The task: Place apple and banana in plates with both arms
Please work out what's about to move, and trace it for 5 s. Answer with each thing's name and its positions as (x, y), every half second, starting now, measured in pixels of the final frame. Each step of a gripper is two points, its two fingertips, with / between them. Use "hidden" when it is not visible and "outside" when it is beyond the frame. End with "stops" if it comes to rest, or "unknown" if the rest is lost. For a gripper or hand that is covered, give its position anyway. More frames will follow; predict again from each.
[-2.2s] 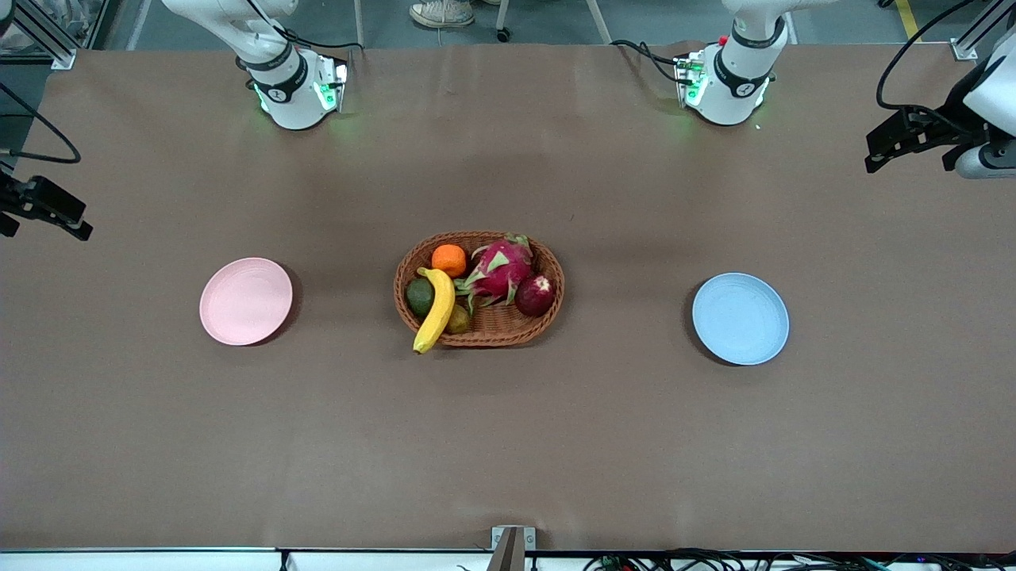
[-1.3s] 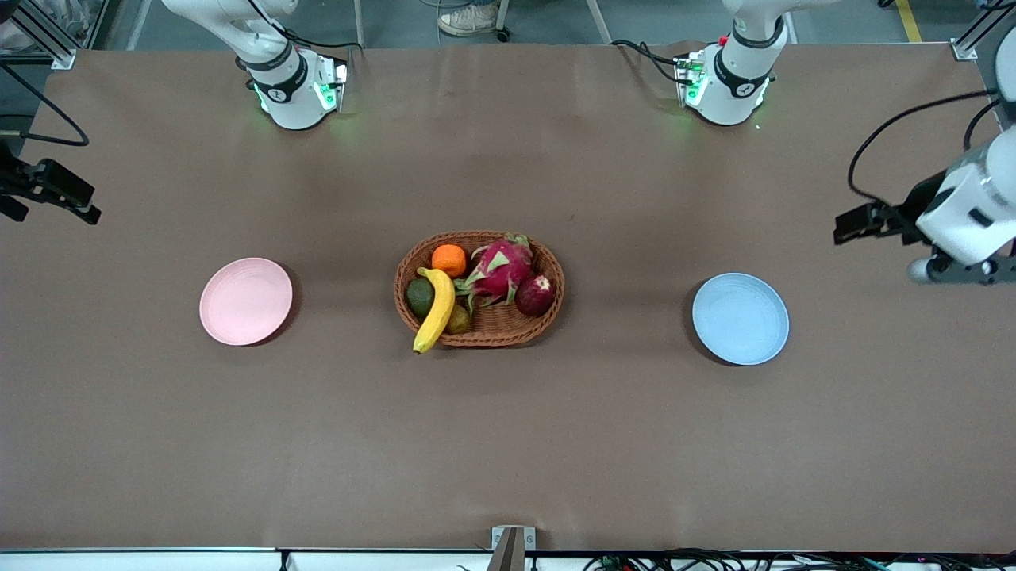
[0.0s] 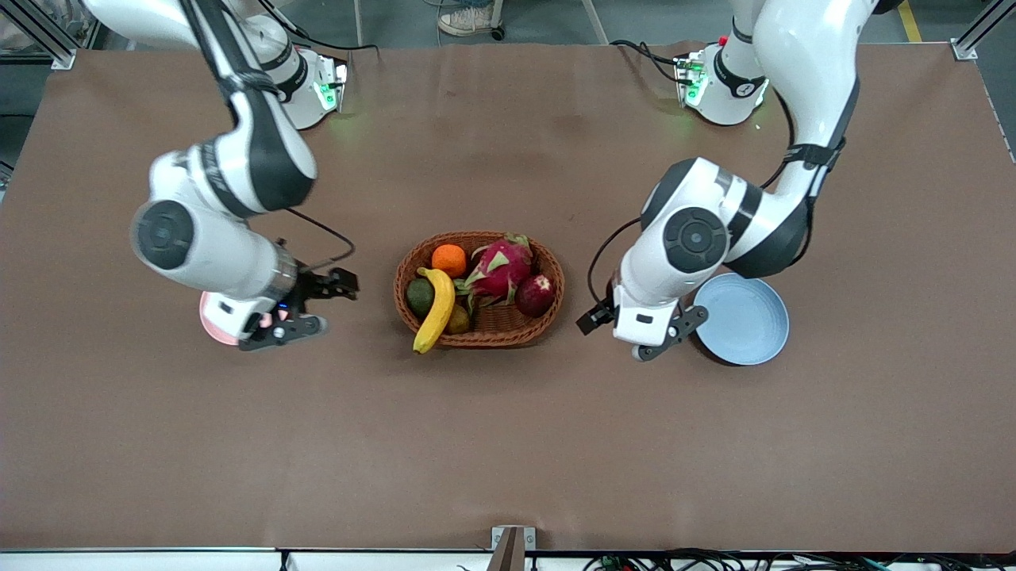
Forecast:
yellow banana: (437, 308) (437, 308) (437, 308) (437, 308) (437, 308) (437, 308) (437, 308) (438, 306) (422, 293) (336, 292) (240, 303)
robot's left gripper: (591, 326)/(629, 299) (554, 330)/(581, 294) (539, 330)/(562, 294) (536, 324)/(558, 289) (534, 317)/(556, 283) (533, 315)/(555, 282) (536, 312)/(558, 278) (536, 311)/(558, 278) (532, 313)/(554, 280) stops
robot's right gripper: (305, 307)/(352, 295) (373, 315)/(415, 308) (405, 318)/(444, 316) (413, 317)/(449, 316) (420, 314)/(452, 313) (422, 314)/(450, 313) (432, 311)/(452, 311) (434, 310)/(452, 310) (426, 294)/(445, 294) (330, 302)/(350, 306) (235, 304)/(255, 309)

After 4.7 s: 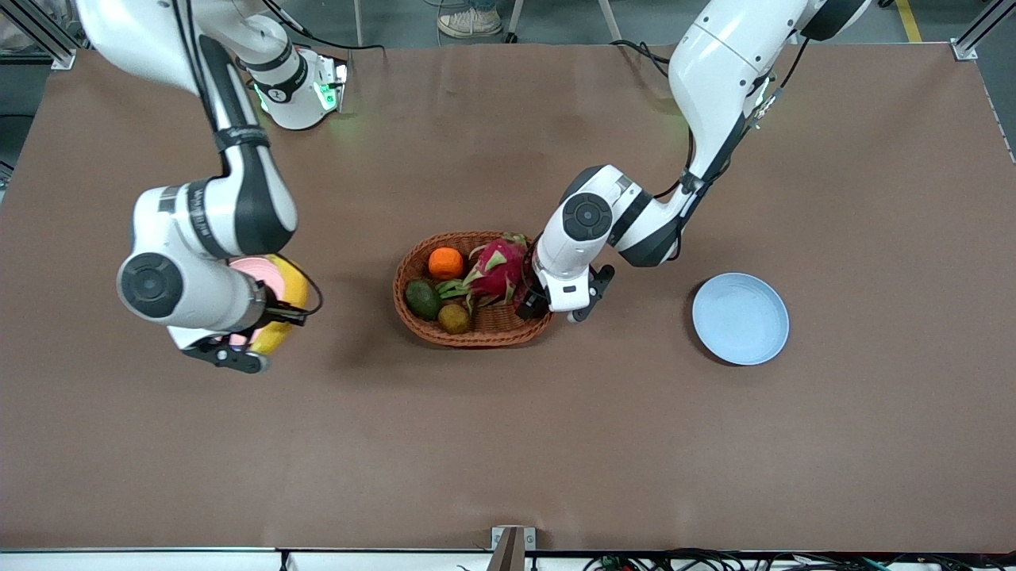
yellow banana: (284, 301) (218, 304) (218, 302) (228, 303) stops
red apple: (535, 298) (532, 301) (533, 302) (546, 308) (580, 312) (667, 311) (734, 311) stops
robot's left gripper: (528, 312)/(550, 280) (524, 314)/(546, 283) (525, 314)/(543, 287) (528, 324)/(546, 296) (579, 334)/(599, 303) (681, 331)/(703, 299) (731, 327)/(751, 297) (735, 329)/(757, 300) (738, 331)/(761, 301) (728, 336)/(758, 302) (752, 351)/(791, 316)
robot's right gripper: (279, 310)/(299, 315) (209, 304)/(230, 308) (214, 305)/(234, 307) (217, 302)/(237, 303) (207, 298)/(246, 301) (143, 292)/(200, 300) (92, 285)/(154, 296) (8, 268)/(74, 279) outside/(45, 268) outside/(33, 260) outside/(43, 260)

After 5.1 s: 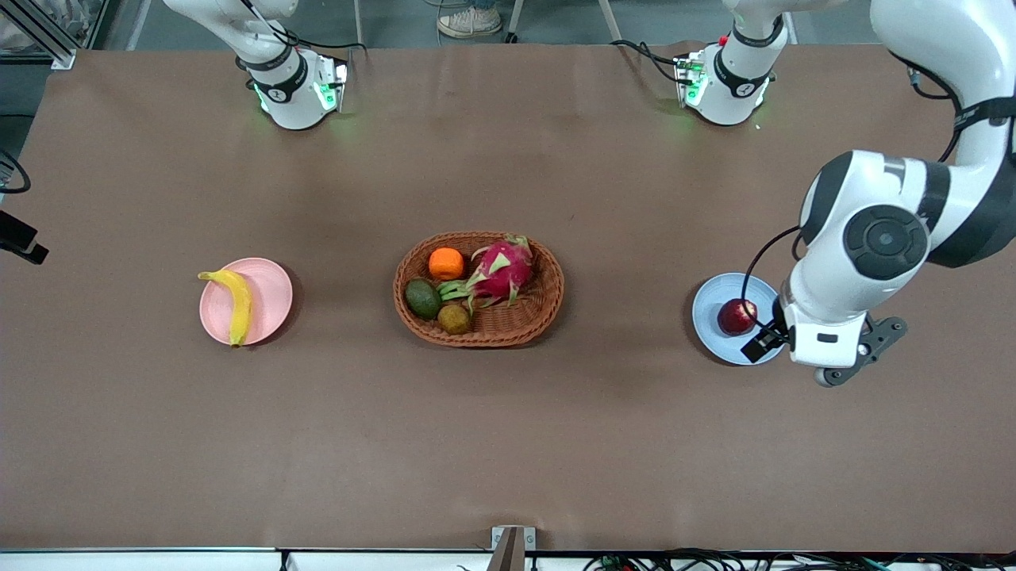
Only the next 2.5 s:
robot's left gripper: (758, 351)/(800, 318) (815, 308)/(872, 282) (870, 225)/(935, 216) (876, 187)/(944, 182) (879, 177)/(948, 172) (840, 175)/(910, 175)
robot's right gripper: outside/(42, 258) outside/(50, 241) (2, 214)/(67, 221) stops

